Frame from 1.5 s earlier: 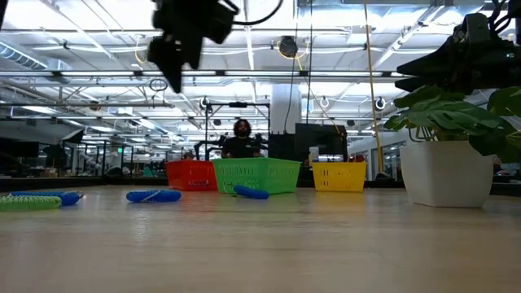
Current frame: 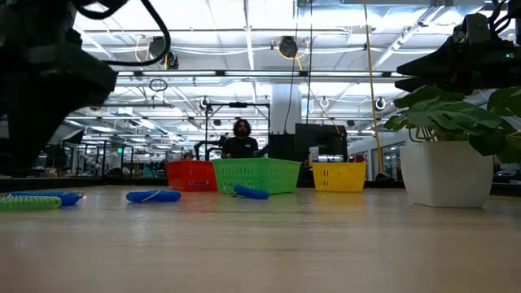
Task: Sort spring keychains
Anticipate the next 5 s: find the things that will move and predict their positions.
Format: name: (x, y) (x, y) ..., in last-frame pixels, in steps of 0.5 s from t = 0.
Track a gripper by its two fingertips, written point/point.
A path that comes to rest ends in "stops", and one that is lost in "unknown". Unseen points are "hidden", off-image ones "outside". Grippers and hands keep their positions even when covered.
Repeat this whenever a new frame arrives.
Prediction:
green spring keychain: (24, 203) (28, 201) (33, 200) (42, 177) (55, 138) (68, 100) (107, 64) (153, 71) (197, 101) (229, 122) hidden
robot's left gripper: outside/(14, 170) outside/(33, 217) outside/(22, 218) (1, 220)/(3, 220) outside (58, 113)/(58, 113) (107, 62)/(107, 62) (155, 82)/(155, 82) (191, 103)/(191, 103) (231, 132)/(231, 132) (243, 159)/(243, 159)

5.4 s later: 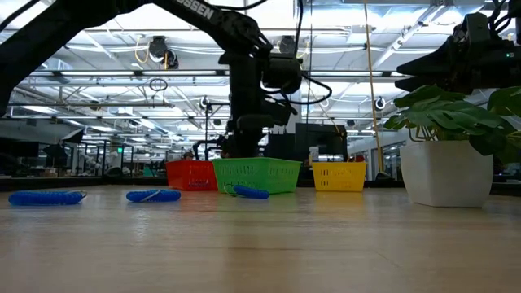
blue spring keychain: (46, 199) (46, 199) (46, 199) (46, 199) (45, 199) (44, 198) (43, 198) (54, 191) (74, 178) (141, 146) (210, 128)
robot's left gripper: (248, 170)/(249, 171) (250, 169)/(256, 171) (252, 133)/(262, 130) (186, 130)/(195, 124) (101, 157)/(114, 150) (29, 189)/(50, 186) (18, 209)/(35, 213) (25, 211)/(26, 212) (63, 166)/(63, 166) (143, 132)/(143, 132) (206, 112)/(206, 112)

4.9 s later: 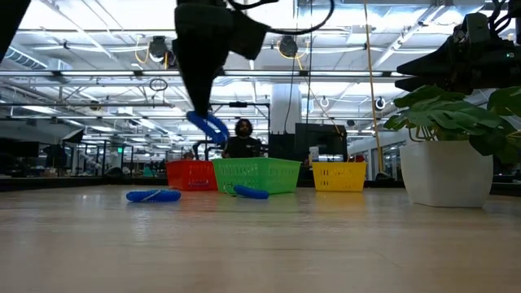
blue spring keychain: (208, 128) (215, 130) (206, 144) (195, 157) hidden hidden hidden hidden hidden hidden hidden
robot's left gripper: (197, 116)/(197, 116) (208, 120)/(208, 120) (199, 138)/(199, 138) (187, 164)/(187, 164) (186, 171)/(188, 172) (202, 157)/(208, 157) (191, 143)/(200, 140) (156, 135)/(170, 130) (130, 128)/(146, 122) (122, 136)/(144, 134) (118, 171)/(143, 180)

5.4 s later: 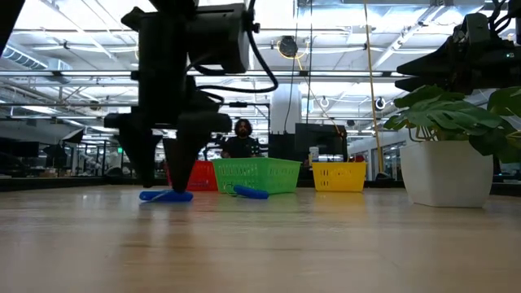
blue spring keychain: (166, 196) (166, 196) (168, 193) (122, 134) (88, 93) (110, 85) (165, 94) (178, 116) (192, 138) (195, 153) hidden
robot's left gripper: (144, 187)/(174, 194) (147, 198)/(158, 201) (159, 204)/(159, 204) (146, 143)/(146, 143) (89, 93)/(89, 93) (121, 91)/(121, 91) (180, 95)/(180, 95) (199, 112)/(199, 112) (200, 138)/(200, 138) (199, 160)/(199, 160) (192, 177)/(193, 177)

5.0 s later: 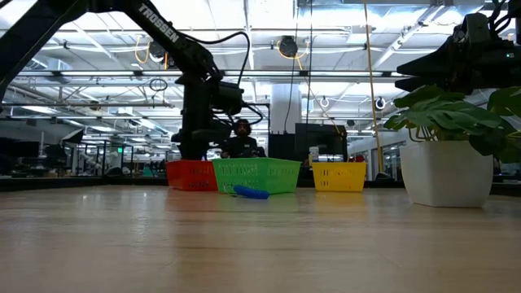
blue spring keychain: (250, 192) (250, 192) (250, 192) (250, 192) (250, 192) (250, 192) (250, 192) (249, 192) (244, 192) (239, 193) (232, 151)
robot's left gripper: (192, 177)/(193, 177) (190, 176)/(197, 177) (191, 162)/(203, 162) (191, 121)/(199, 116) (181, 95)/(174, 81) (183, 98)/(144, 81) (218, 148)/(176, 144) (261, 174)/(227, 178) (261, 196)/(228, 198) (241, 198)/(237, 198) (237, 152)/(236, 151)

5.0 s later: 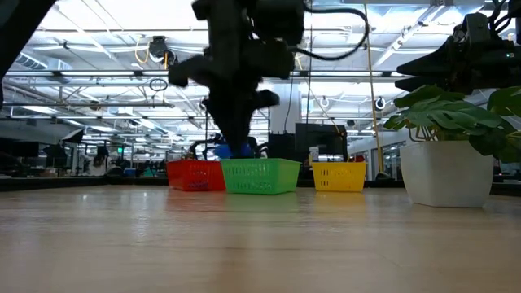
blue spring keychain: (232, 151) (194, 111) (150, 114) (149, 126) (181, 141) hidden hidden hidden hidden hidden hidden
robot's left gripper: (237, 152)/(236, 151) (214, 106)/(214, 105) (164, 110)/(163, 109) (161, 128)/(161, 127) (191, 138)/(191, 138) (202, 168)/(202, 168) (198, 170)/(208, 167) (206, 149)/(219, 140) (224, 111)/(234, 93) (213, 102)/(215, 76) (169, 96)/(161, 70)

